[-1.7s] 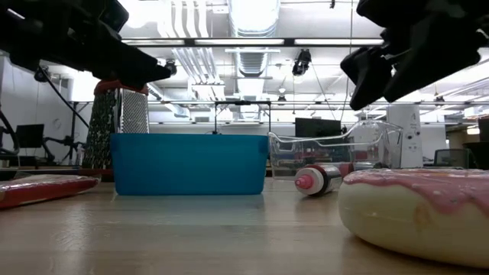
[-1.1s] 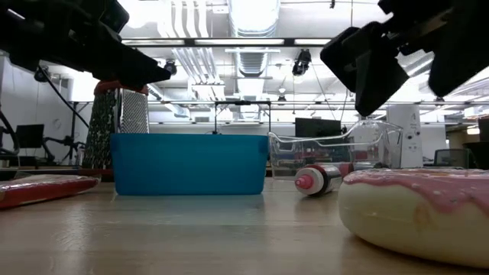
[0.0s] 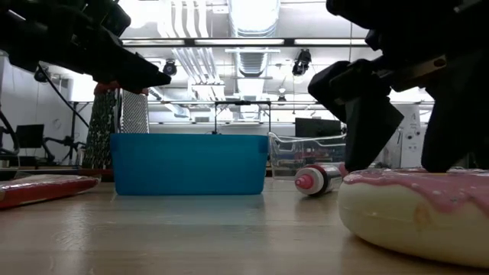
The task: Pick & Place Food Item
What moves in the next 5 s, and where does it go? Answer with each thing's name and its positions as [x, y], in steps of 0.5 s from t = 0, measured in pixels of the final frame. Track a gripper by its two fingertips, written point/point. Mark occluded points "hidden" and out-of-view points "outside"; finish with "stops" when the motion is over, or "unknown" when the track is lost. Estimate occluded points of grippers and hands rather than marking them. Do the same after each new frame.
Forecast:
pink frosted donut: [436, 217] [436, 217] [436, 218] [437, 217] [437, 216] [429, 212] [400, 196] [345, 165] [289, 135] [332, 109] [394, 102]
robot's right gripper: [424, 164]/[356, 168] [422, 169]/[355, 172] [440, 227]/[363, 217] [420, 224]/[380, 219] [400, 219]/[395, 218] [392, 213]/[388, 213] [351, 190]/[348, 189] [297, 164]/[294, 163] [264, 138]/[263, 137] [325, 110]/[324, 109] [387, 98]/[386, 98]

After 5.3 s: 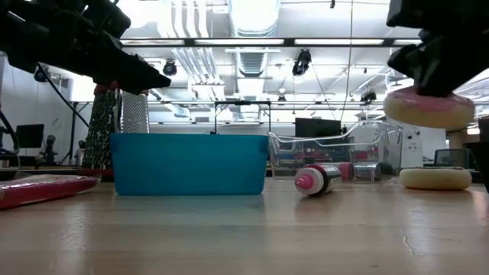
pink frosted donut: [429, 108] [438, 111] [452, 117] [475, 110] hidden hidden hidden hidden hidden hidden hidden
robot's right gripper: [416, 111]/[415, 112] [424, 114]/[423, 114] [441, 120]/[440, 120] [465, 112]/[463, 112] outside outside outside outside outside outside outside

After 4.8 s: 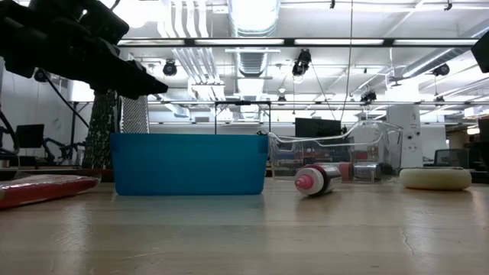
robot's left gripper: [167, 89]/[154, 82] [167, 89]/[154, 83] [167, 89]/[154, 83] [167, 89]/[154, 83] [163, 100]/[149, 92] [149, 117]/[132, 106] [108, 122]/[82, 107] [71, 131]/[40, 115] [46, 161]/[12, 152] [64, 163]/[24, 156] [54, 180]/[15, 168]
robot's right gripper: outside outside outside outside [473, 60]/[443, 71] [436, 29]/[409, 42] [434, 35]/[406, 46] [440, 37]/[409, 48] [441, 40]/[409, 50] [451, 40]/[415, 51] [462, 39]/[422, 51]

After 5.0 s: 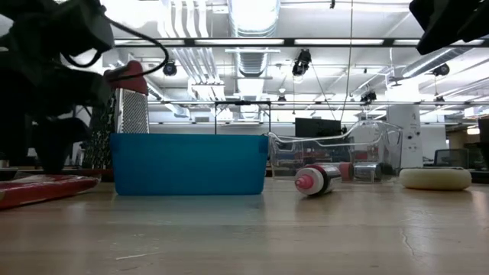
red popcorn packet: [34, 189] [33, 190] [32, 191] [31, 191] [31, 192] [30, 191] [27, 188] [24, 186] [20, 181] [17, 174] [26, 158]
robot's left gripper: [54, 180]/[15, 168] [29, 197]/outside [22, 197]/outside [22, 203]/outside [24, 201]/[3, 188] [23, 199]/[8, 191] [16, 193]/[1, 184] [10, 179]/outside [1, 163]/outside outside outside

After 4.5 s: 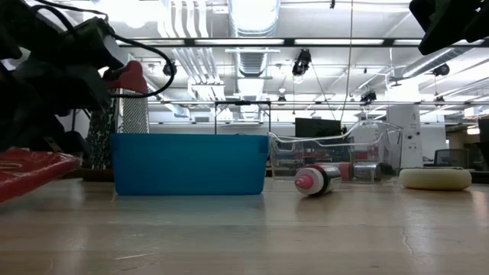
red popcorn packet: [17, 174] [26, 158] [35, 141] [44, 125] [93, 93] [141, 61] [192, 72] [205, 81] [211, 129] [207, 130] [205, 145]
robot's left gripper: outside outside [25, 67]/[25, 67] [42, 46]/[42, 46] outside outside [185, 13]/[185, 13] [198, 33]/[198, 33] [206, 91]/[206, 91] [205, 85]/[205, 85] [195, 119]/[195, 119]

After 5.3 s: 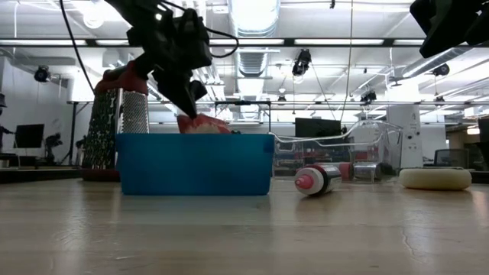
robot's left gripper: [194, 118]/[194, 118] [190, 145]/[190, 145] [193, 164]/[193, 164] [193, 170]/[193, 170] [193, 170]/[193, 170] [195, 170]/[192, 170] [198, 169]/[187, 171] [202, 153]/[191, 154] [212, 91]/[204, 87] [207, 40]/[199, 35] [171, 19]/[162, 13]
robot's right gripper: [468, 42]/[426, 54] [468, 42]/[426, 54] [468, 42]/[426, 54] [469, 42]/[427, 54] [469, 42]/[427, 54] [473, 42]/[429, 55] [475, 42]/[430, 55] [467, 42]/[426, 54] [439, 51]/[405, 56] [392, 78]/[370, 75] [378, 79]/[358, 76]

